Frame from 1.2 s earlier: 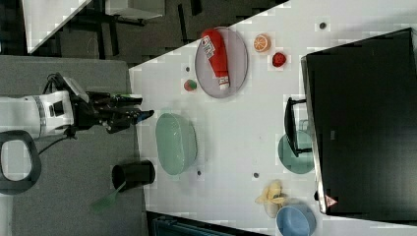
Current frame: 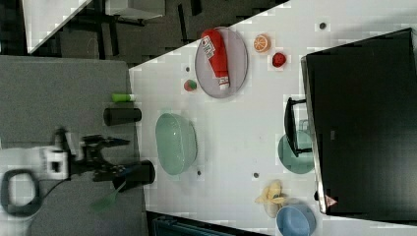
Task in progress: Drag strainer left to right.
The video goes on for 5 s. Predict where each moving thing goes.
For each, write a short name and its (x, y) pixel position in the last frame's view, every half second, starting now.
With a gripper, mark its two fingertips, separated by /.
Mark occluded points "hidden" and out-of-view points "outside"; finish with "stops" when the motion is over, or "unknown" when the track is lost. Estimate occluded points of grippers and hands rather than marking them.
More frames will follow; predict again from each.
green oval strainer: (176, 143) (176, 143) (177, 143) (179, 141) (187, 141) (198, 143) (213, 141) (230, 139) (247, 136) (250, 136) (250, 136)
black robot gripper: (130, 142)/(141, 166) (150, 147)/(156, 169) (168, 147)/(171, 169) (180, 134)/(184, 159) (192, 129)/(196, 156) (204, 130)/(207, 158) (222, 128)/(225, 158) (242, 125)/(244, 157) (263, 122)/(264, 155) (259, 129)/(263, 157) (192, 131)/(200, 162)

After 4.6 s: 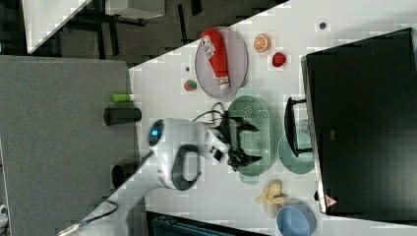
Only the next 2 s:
black robot gripper: (258, 130)/(262, 158) (183, 131)/(192, 163) (129, 134)/(142, 167) (142, 140)/(156, 169) (149, 143)/(164, 170)

